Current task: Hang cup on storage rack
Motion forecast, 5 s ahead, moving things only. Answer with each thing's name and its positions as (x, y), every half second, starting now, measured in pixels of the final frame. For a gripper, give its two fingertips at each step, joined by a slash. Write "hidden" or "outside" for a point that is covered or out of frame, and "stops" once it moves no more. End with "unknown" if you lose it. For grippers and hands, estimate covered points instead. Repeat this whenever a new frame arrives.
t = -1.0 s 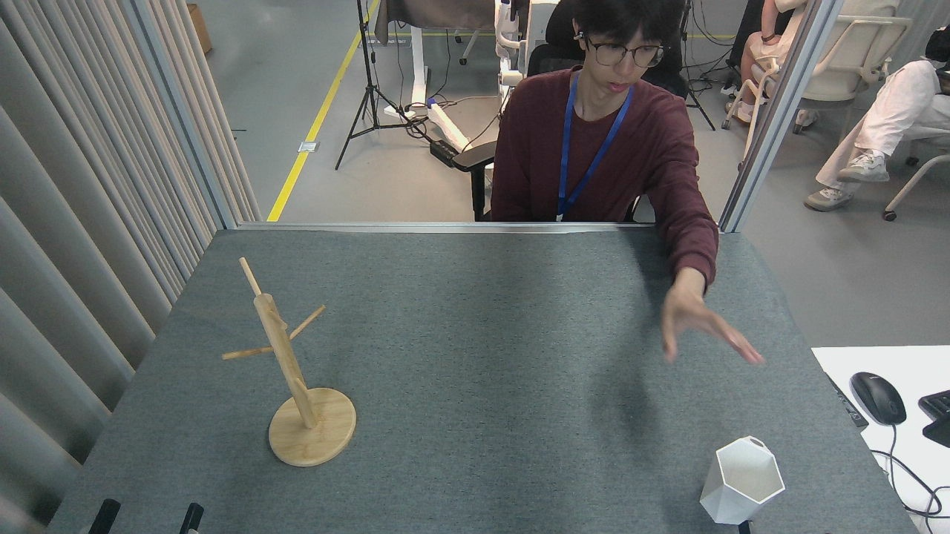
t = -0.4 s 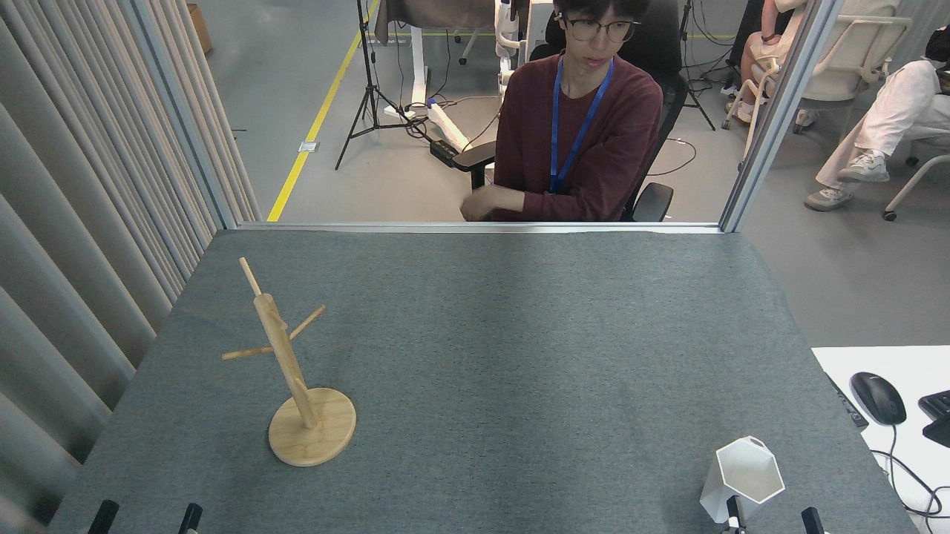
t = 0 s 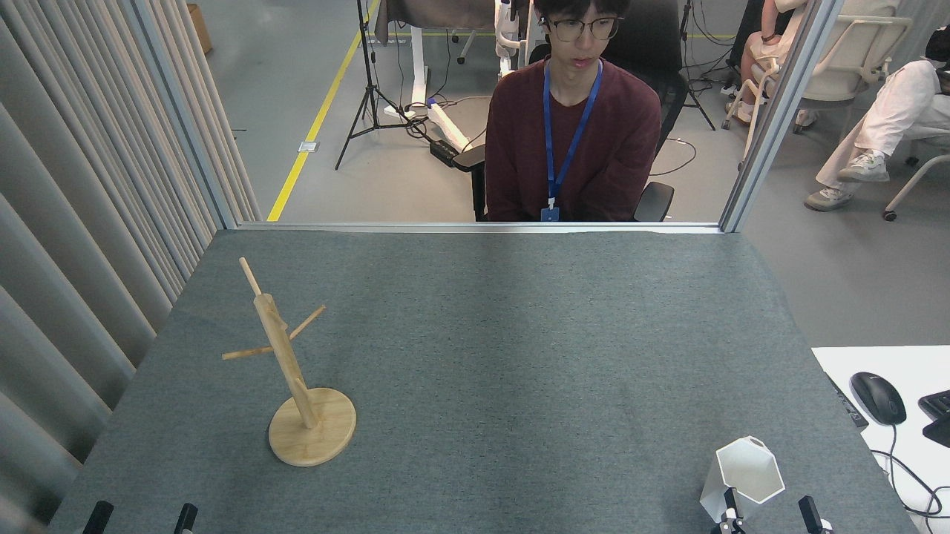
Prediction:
white hexagonal cup: (741, 481) (741, 481) (738, 475) (697, 399) (514, 400) (461, 426) (444, 443) (448, 451) (445, 444) (434, 448) (279, 450)
robot's left gripper: (111, 499)/(188, 500) (100, 500)/(179, 500) (93, 501)/(172, 501) (237, 474)/(303, 492) (394, 448)/(451, 488) (431, 437)/(489, 480) (434, 434)/(489, 476) (456, 437)/(480, 456) (449, 431)/(475, 450) (441, 435)/(466, 454) (270, 441)/(301, 449)
robot's right gripper: (800, 495)/(731, 490) (781, 483)/(714, 480) (751, 467)/(715, 465) (708, 390)/(672, 392) (519, 394)/(483, 408) (465, 420)/(429, 438) (449, 440)/(412, 460) (457, 451)/(419, 470) (477, 443)/(402, 483) (640, 395)/(570, 394) (707, 498)/(639, 498)

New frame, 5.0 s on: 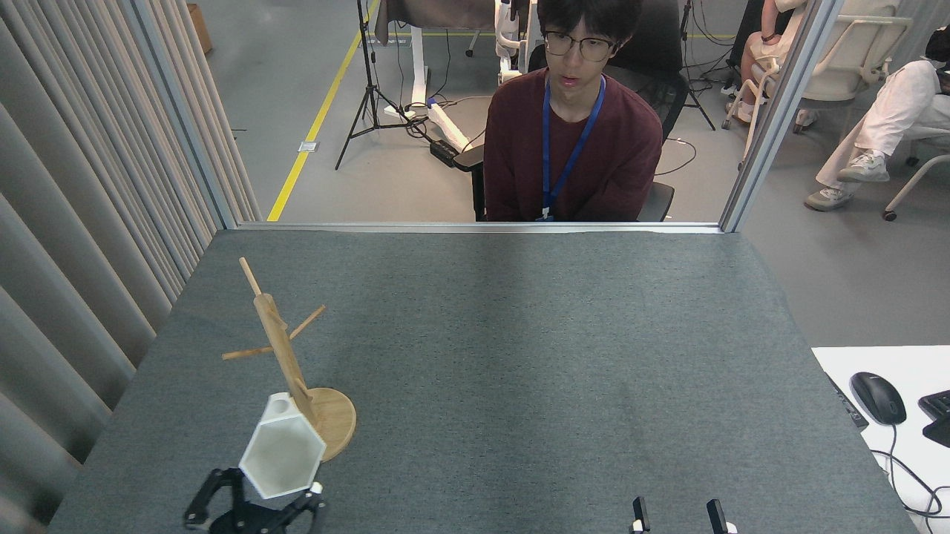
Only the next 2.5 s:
white hexagonal cup: (282, 451) (176, 429) (215, 393) (259, 389) (255, 390) (263, 395)
robot's left gripper: (277, 440)/(308, 449) (160, 415)/(194, 421) (199, 379)/(229, 387) (222, 378)/(286, 402) (199, 415)/(267, 437) (129, 482)/(207, 490)
robot's right gripper: (707, 497)/(639, 498) (707, 500)/(638, 500) (706, 499)/(639, 499) (709, 501)/(641, 502) (708, 496)/(641, 497) (739, 509)/(669, 508)

